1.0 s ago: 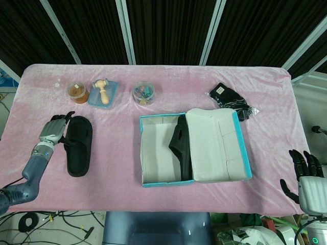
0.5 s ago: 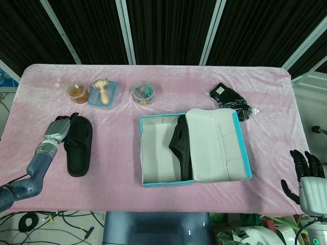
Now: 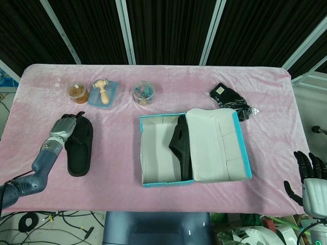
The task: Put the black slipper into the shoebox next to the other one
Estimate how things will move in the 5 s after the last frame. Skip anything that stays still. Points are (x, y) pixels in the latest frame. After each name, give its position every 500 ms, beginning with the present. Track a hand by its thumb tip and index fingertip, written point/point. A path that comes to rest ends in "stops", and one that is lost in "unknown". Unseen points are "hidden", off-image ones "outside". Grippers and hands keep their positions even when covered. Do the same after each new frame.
black slipper: (79, 146) (80, 146) (82, 148) (84, 146) (94, 135) (127, 131) (155, 135) (163, 145) (163, 148) (161, 148) (158, 148)
left robot hand: (82, 144)/(85, 112) (85, 146)/(88, 116) (84, 144)/(90, 114) (84, 139)/(87, 113) (90, 132)/(88, 99) (122, 132)/(123, 94) (150, 137)/(153, 100) (160, 146)/(164, 110) (158, 149)/(162, 112) (153, 148)/(160, 111) (150, 148)/(157, 113)
right robot hand: (285, 181)/(295, 152) (288, 182)/(298, 153) (290, 183)/(300, 153) (287, 182)/(297, 152) (286, 181)/(295, 152) (287, 182)/(298, 152) (293, 183)/(305, 153) (295, 183)/(308, 154) (294, 183)/(306, 154) (293, 184)/(304, 154) (291, 183)/(302, 153)

